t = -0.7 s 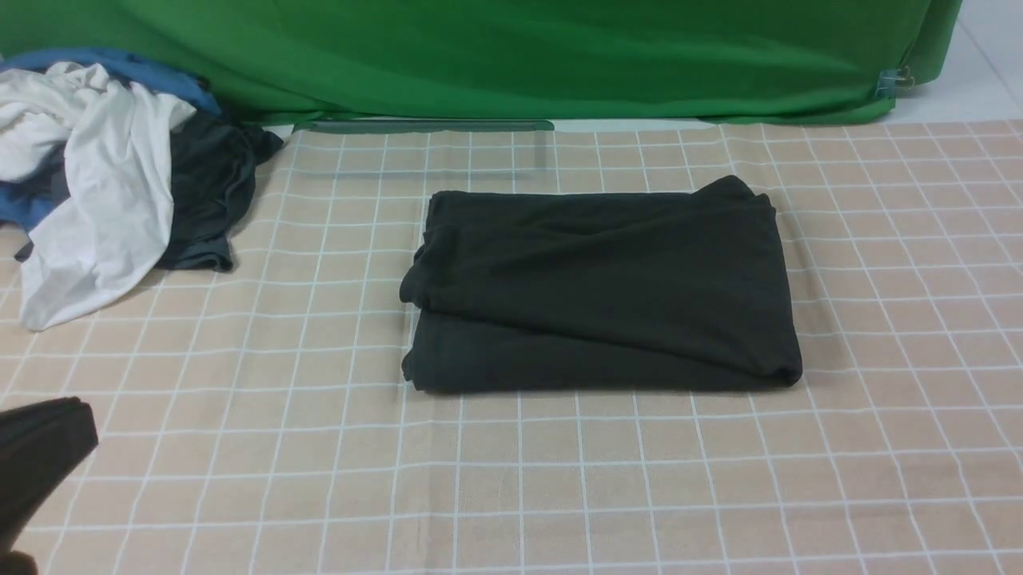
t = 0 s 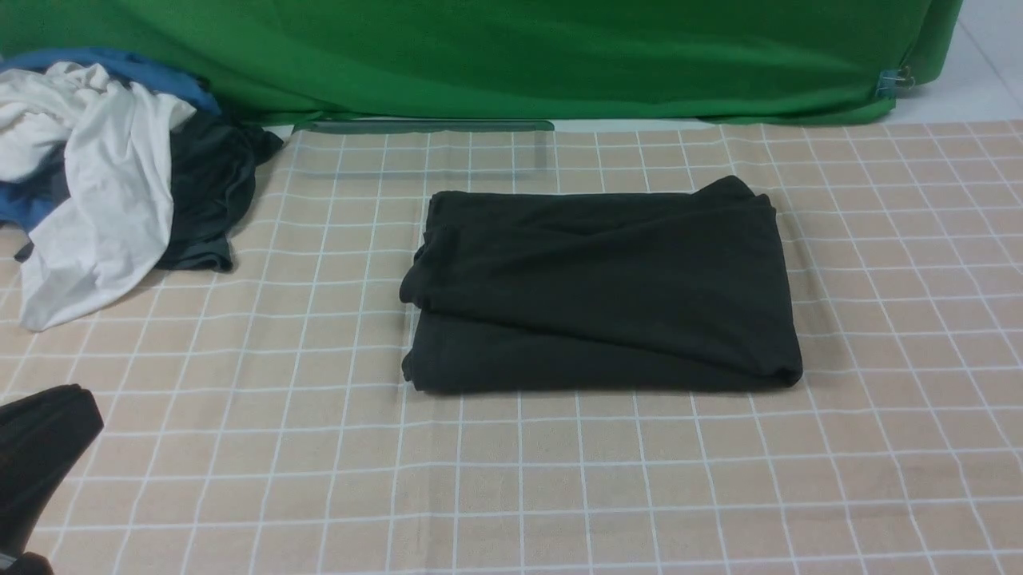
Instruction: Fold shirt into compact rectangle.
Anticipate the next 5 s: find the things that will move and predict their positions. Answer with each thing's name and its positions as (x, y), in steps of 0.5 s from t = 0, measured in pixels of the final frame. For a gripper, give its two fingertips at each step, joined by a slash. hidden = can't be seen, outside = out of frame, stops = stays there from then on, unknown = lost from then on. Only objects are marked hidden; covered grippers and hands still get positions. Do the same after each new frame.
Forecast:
robot's left gripper: (78, 409)/(82, 410) (77, 408)/(81, 409) outside (32, 483)/(35, 483) stops

